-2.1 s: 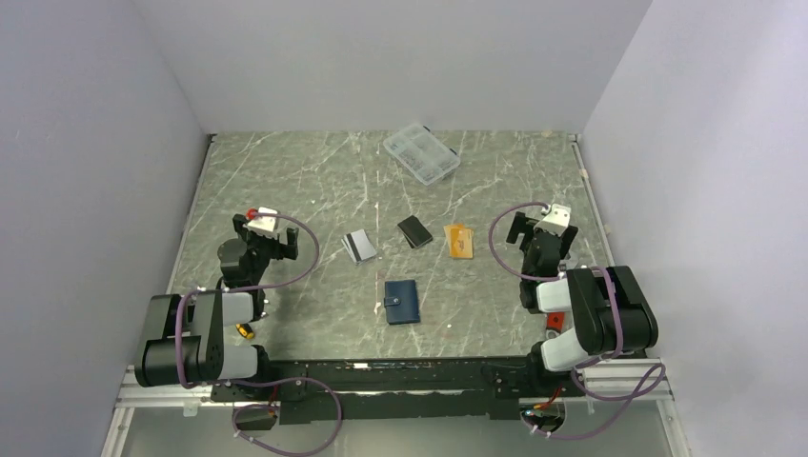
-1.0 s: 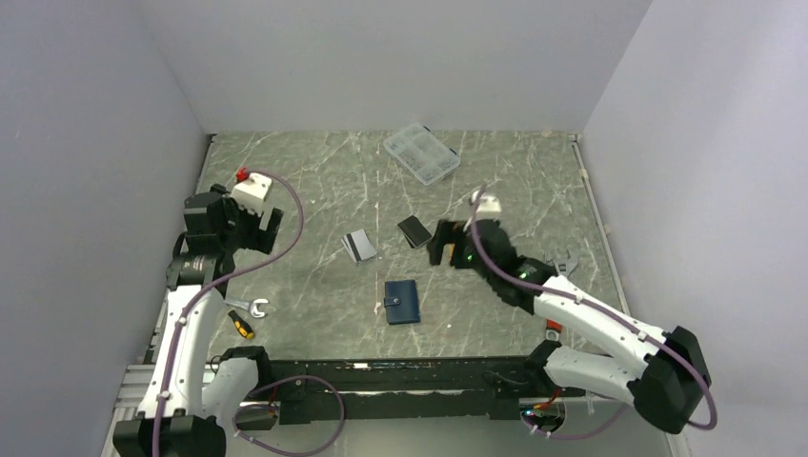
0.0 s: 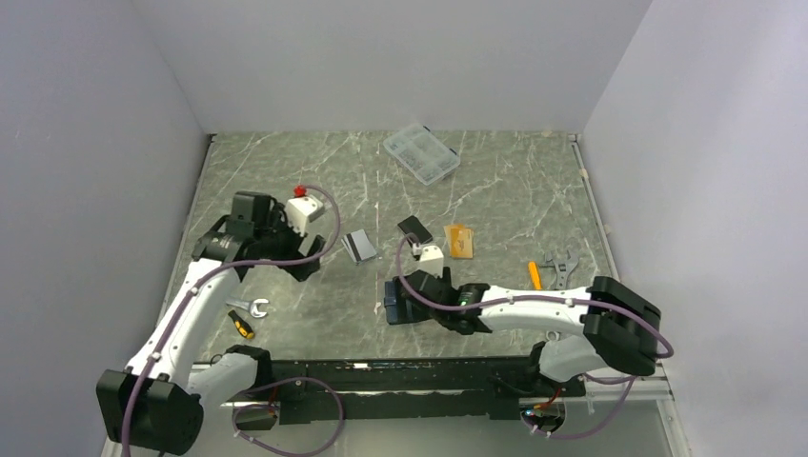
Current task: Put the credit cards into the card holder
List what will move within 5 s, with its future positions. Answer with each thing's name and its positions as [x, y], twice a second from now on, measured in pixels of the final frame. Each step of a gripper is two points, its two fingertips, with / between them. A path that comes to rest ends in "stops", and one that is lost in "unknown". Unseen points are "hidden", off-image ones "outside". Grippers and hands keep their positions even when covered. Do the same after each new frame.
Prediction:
blue card holder: [401, 302] [401, 302] [401, 302] [403, 304] [404, 305] [406, 280] [402, 277] [397, 275] stops
robot's left gripper: [293, 243]/[319, 266] [359, 271]/[372, 298] [375, 288]/[386, 304] [392, 295]/[396, 298] [388, 295]/[394, 303] [375, 261]/[382, 282] [381, 257]/[385, 286] [384, 266]/[387, 292] [385, 267]/[388, 286] [384, 270]/[384, 270] [379, 260]/[379, 260]
robot's right gripper: [397, 306]/[428, 299] [402, 303]/[424, 302] [398, 297]/[415, 300] [404, 299]/[415, 303] [410, 303]/[411, 304] [414, 277]/[415, 277] [403, 279]/[404, 278] [401, 274]/[402, 273] [395, 275]/[396, 275] [394, 272]/[395, 271] [399, 268]/[399, 268]

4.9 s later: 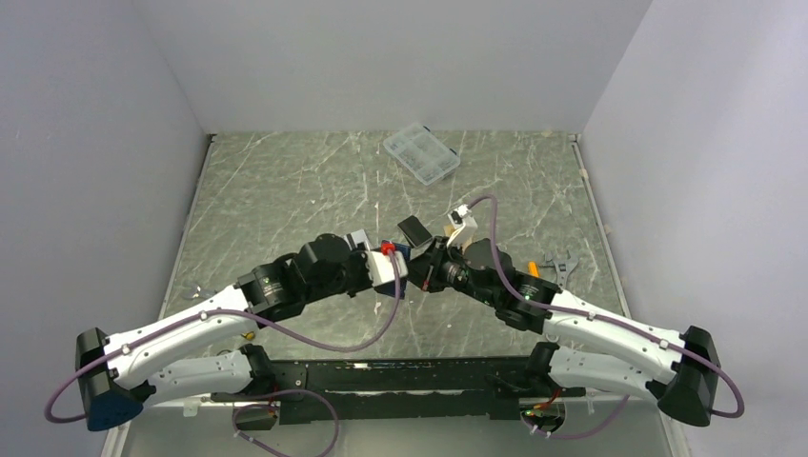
blue card holder: [391, 271] [393, 275] [408, 293] [409, 309] [409, 319] stops
robot's left gripper: [382, 263]/[382, 263] [372, 261]/[372, 262] [343, 249]/[355, 270] [338, 251]/[352, 271] [326, 245]/[342, 260] [316, 231]/[333, 240] [315, 233]/[331, 239] [315, 234]/[333, 240] [330, 237]/[347, 248] [332, 235]/[348, 247] [337, 231]/[353, 243]
robot's right gripper: [398, 268]/[399, 268] [400, 272]/[401, 272] [414, 290]/[415, 290] [413, 314]/[415, 314] [406, 282]/[429, 279] [363, 248]/[387, 242] [356, 244]/[381, 237] [361, 241]/[366, 240] [370, 242]/[378, 241] [375, 240]/[385, 242] [369, 243]/[378, 246]

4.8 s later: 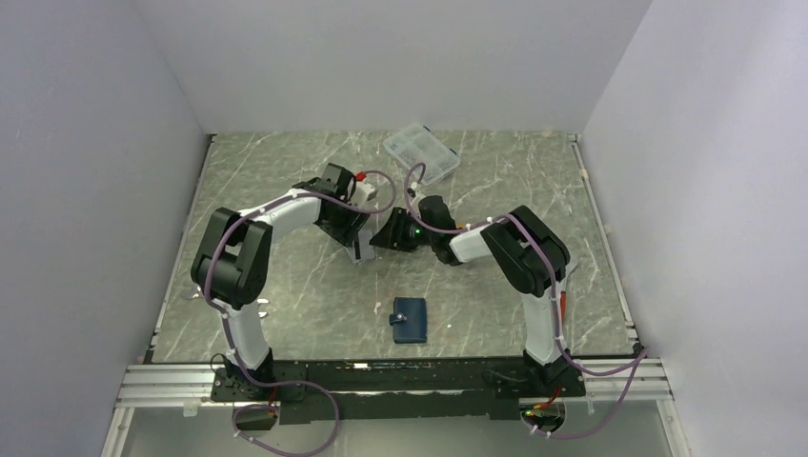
robot's left gripper: [335, 232]/[351, 244] [338, 235]/[353, 246] [342, 232]/[357, 244] [348, 231]/[362, 243] [349, 230]/[363, 243] [344, 231]/[358, 242] [335, 230]/[353, 243] [342, 223]/[360, 233] [352, 236]/[363, 239] [357, 233]/[360, 233] [357, 232]/[357, 232]
robot's right gripper: [370, 243]/[379, 245] [369, 243]/[376, 245] [369, 243]/[376, 245] [369, 243]/[375, 246] [376, 247]/[378, 247] [379, 246]/[379, 247] [381, 246]/[382, 247] [380, 238]/[380, 238] [374, 232]/[375, 232] [369, 232]/[369, 232] [363, 230]/[366, 232]

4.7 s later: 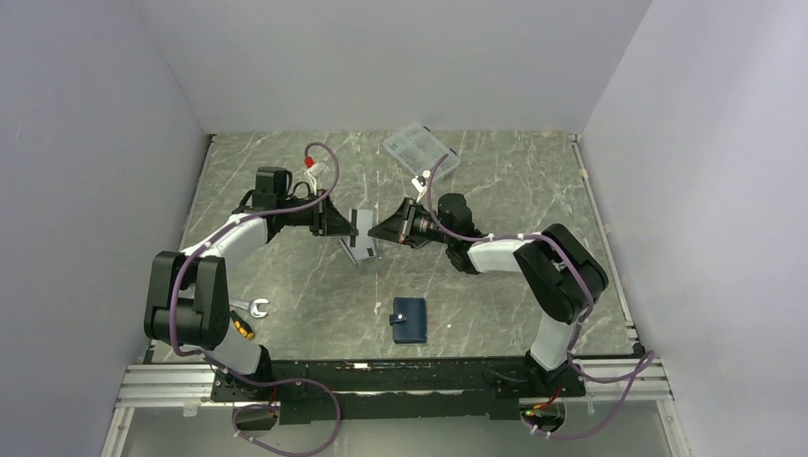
robot's right gripper: [368, 233]/[369, 233] [362, 225]/[365, 228] [355, 219]/[356, 219] [357, 221]/[357, 221] [355, 220]/[355, 221] [353, 218]/[353, 218] [352, 224]/[353, 224] [351, 234]/[351, 234] [358, 229]/[358, 229] [360, 225]/[360, 225] [358, 221]/[359, 222]

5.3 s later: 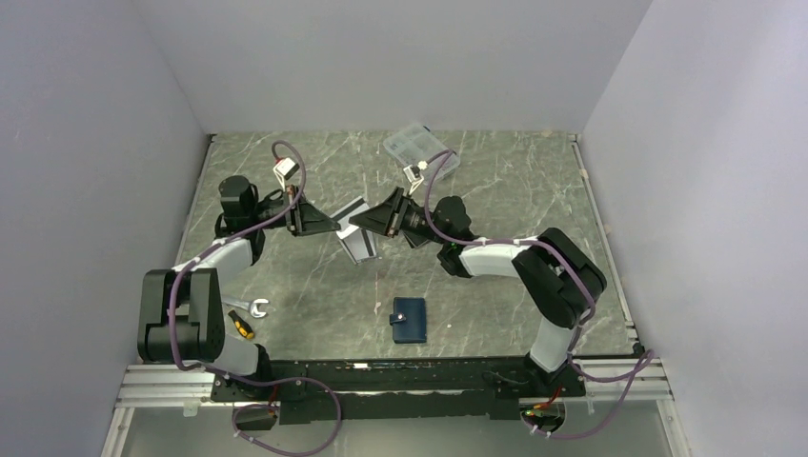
silver card with black stripe: [351, 216] [347, 210] [366, 215] [416, 310] [425, 323] [438, 320] [440, 344] [442, 322] [444, 311] [446, 300] [443, 297]
robot's left gripper: [339, 226]/[339, 226] [335, 221]/[335, 221] [336, 228]/[337, 225] [374, 271]/[382, 276] [394, 299]/[406, 320] [392, 300]/[399, 315] [387, 317]/[392, 330] [391, 327]/[395, 340] [391, 310]/[396, 328] [398, 303]/[405, 329] [401, 304]/[404, 314]
robot's right gripper: [349, 220]/[351, 221] [341, 216]/[342, 217] [362, 221]/[362, 221] [418, 318]/[418, 318] [429, 329]/[429, 329] [438, 324]/[439, 324] [441, 350]/[442, 350] [440, 328]/[441, 328] [435, 301]/[436, 301] [445, 297]/[445, 297] [447, 301]/[448, 301]

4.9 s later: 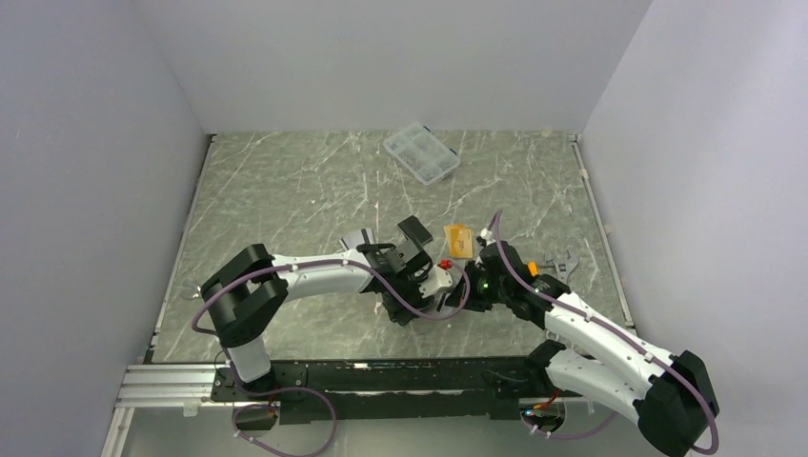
silver card with black stripe: [444, 298] [438, 294] [426, 286] [420, 296] [418, 307] [400, 298] [404, 304] [417, 311] [414, 313] [401, 318] [413, 319]
robot's left gripper: [401, 303]/[406, 320] [400, 304]/[402, 311] [396, 307]/[398, 313] [393, 305]/[395, 309] [391, 302]/[393, 305] [386, 290]/[389, 291] [378, 283]/[380, 285] [373, 276]/[375, 277] [371, 269]/[374, 271] [352, 260]/[356, 262] [351, 259]/[355, 261]
robot's right gripper: [448, 301]/[448, 301] [437, 293]/[438, 293] [422, 288]/[423, 289] [417, 302]/[417, 302] [419, 314]/[419, 314] [403, 306]/[404, 306] [404, 308]/[404, 308] [418, 314]/[419, 314] [408, 307]/[409, 307] [399, 320]/[400, 319] [414, 323]/[414, 323]

